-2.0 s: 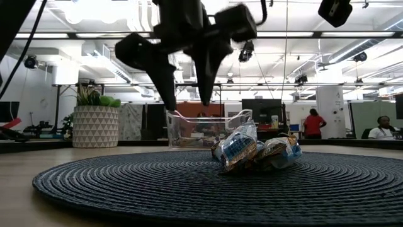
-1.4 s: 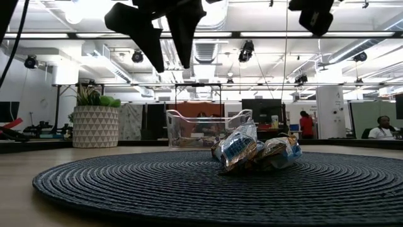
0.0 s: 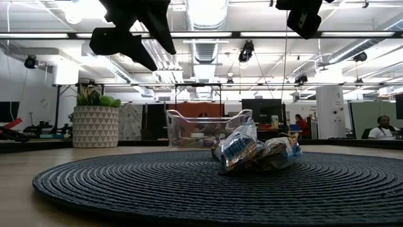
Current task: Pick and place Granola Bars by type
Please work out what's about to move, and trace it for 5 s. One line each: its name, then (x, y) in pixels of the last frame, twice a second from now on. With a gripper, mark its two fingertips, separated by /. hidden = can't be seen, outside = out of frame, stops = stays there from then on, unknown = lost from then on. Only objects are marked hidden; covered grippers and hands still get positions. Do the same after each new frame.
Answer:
robot's left gripper: (153, 65)/(167, 51) (153, 65)/(168, 52) (153, 65)/(168, 52) (155, 64)/(168, 52) (157, 60)/(160, 55) (160, 52)/(160, 52) (163, 47)/(163, 47) (159, 29)/(159, 29) (151, 9)/(151, 9) (129, 24)/(129, 24) (127, 31)/(127, 31)
robot's right gripper: (277, 6)/(277, 6) (277, 6)/(277, 6) (277, 6)/(277, 6) (277, 6)/(277, 6) (277, 6)/(277, 6) (277, 6)/(277, 6) outside outside stops

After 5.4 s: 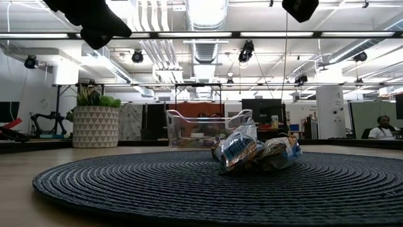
blue and silver granola bar: (279, 153) (279, 153) (279, 153) (279, 153) (279, 153) (279, 153) (279, 153) (280, 153) (286, 153) (292, 154) (296, 154)
robot's right gripper: outside outside outside outside (305, 0)/(277, 19) (311, 45)/(277, 54) (314, 90)/(277, 93) (312, 121)/(275, 122) (311, 143)/(274, 142) (311, 155)/(273, 153) (318, 167)/(280, 164)

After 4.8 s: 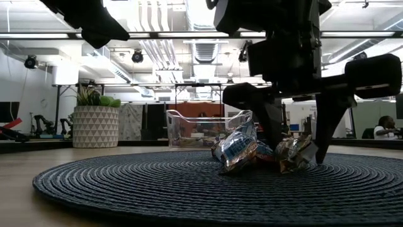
blue and silver granola bar: (295, 154) (296, 154) (285, 152) (292, 144) hidden hidden hidden hidden hidden hidden hidden
robot's right gripper: (316, 165)/(278, 162) (311, 167)/(276, 163) (299, 162)/(287, 161) (311, 143)/(305, 142) (310, 62)/(305, 64) (361, 14)/(356, 19) outside outside outside stops

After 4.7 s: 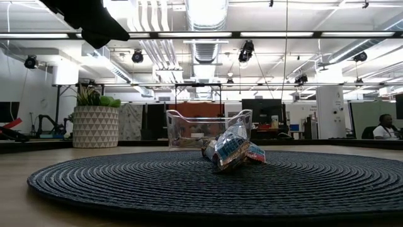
robot's left gripper: (125, 35)/(125, 35) (125, 35)/(125, 35) (125, 35)/(125, 35) (128, 31)/(128, 31) (146, 21)/(146, 11) (177, 24)/(181, 6) (195, 12)/outside (197, 9)/outside (198, 7)/outside outside outside

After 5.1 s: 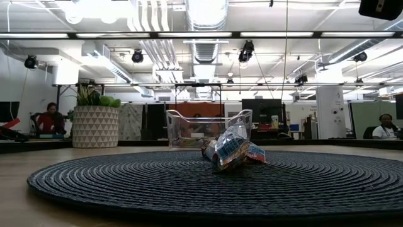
robot's left gripper: outside outside outside (244, 3)/outside (236, 12)/outside (202, 38)/(224, 18) (212, 38)/(238, 18) (223, 61)/(255, 46) (208, 98)/(241, 90) (193, 119)/(227, 114) (203, 129)/(237, 123)
robot's right gripper: outside outside (368, 3)/(368, 3) (372, 12)/(372, 12) (362, 26)/(362, 26) (353, 34)/(353, 34) (353, 35)/(353, 35) (353, 34)/(353, 35) (349, 38)/(349, 38) (345, 45)/(345, 45) (342, 43)/(342, 43)

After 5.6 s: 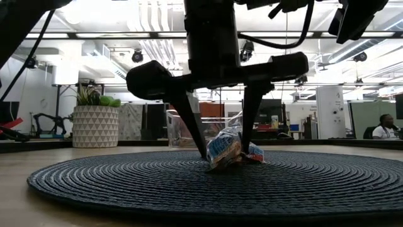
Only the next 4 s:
blue and silver granola bar: (225, 148) (222, 145) (220, 142) (225, 125) (257, 70) (273, 3) hidden hidden hidden
robot's left gripper: (197, 145)/(230, 142) (209, 144)/(225, 143) (215, 137)/(226, 135) (213, 134)/(225, 133) (250, 84)/(262, 80) (259, 3)/outside outside outside outside
robot's right gripper: (341, 42)/(341, 43) (339, 41)/(339, 41) (339, 41)/(339, 41) (338, 41)/(338, 42) (338, 41)/(338, 42) (328, 11)/(327, 12) outside outside outside

